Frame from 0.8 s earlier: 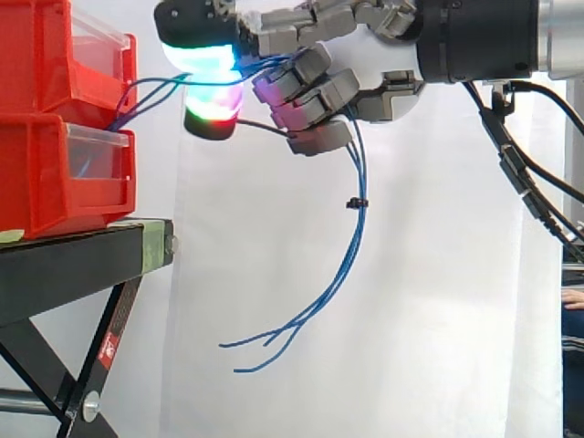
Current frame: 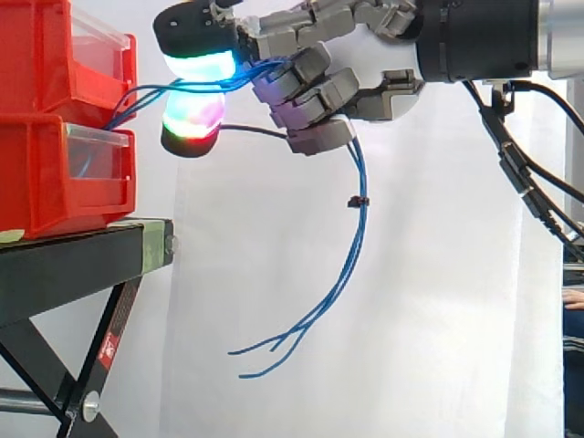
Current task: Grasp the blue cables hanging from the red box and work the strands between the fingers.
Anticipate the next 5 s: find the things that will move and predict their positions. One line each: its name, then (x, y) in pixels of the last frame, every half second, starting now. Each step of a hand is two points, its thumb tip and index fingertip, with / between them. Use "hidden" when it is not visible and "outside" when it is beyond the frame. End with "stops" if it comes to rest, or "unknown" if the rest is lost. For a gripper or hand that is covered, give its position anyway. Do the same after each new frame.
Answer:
blue cable bundle: (273, 203) (274, 201) (263, 203) (266, 201) (258, 188) (272, 203) (278, 204) (282, 207) (272, 195) (261, 183) (251, 172)
five-fingered robot hand: (203, 79)/(196, 93) (205, 60)/(209, 76) (218, 73)/(190, 86) (208, 66)/(200, 74) (202, 54)/(192, 63) (214, 72)/(205, 81) (220, 84)/(205, 92) (224, 103)/(209, 97) (224, 76)/(200, 71) (224, 50)/(192, 44) (224, 23)/(183, 18)

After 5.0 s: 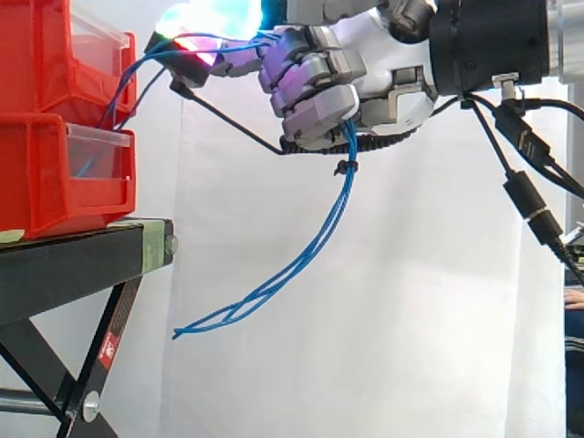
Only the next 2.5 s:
blue cable bundle: (251, 172) (277, 207) (284, 231) (274, 241) (266, 218) (269, 204)
five-fingered robot hand: (224, 23)/(183, 18) (239, 72)/(222, 77) (241, 87)/(245, 107) (229, 102)/(236, 120) (219, 73)/(225, 93) (215, 60)/(223, 82)

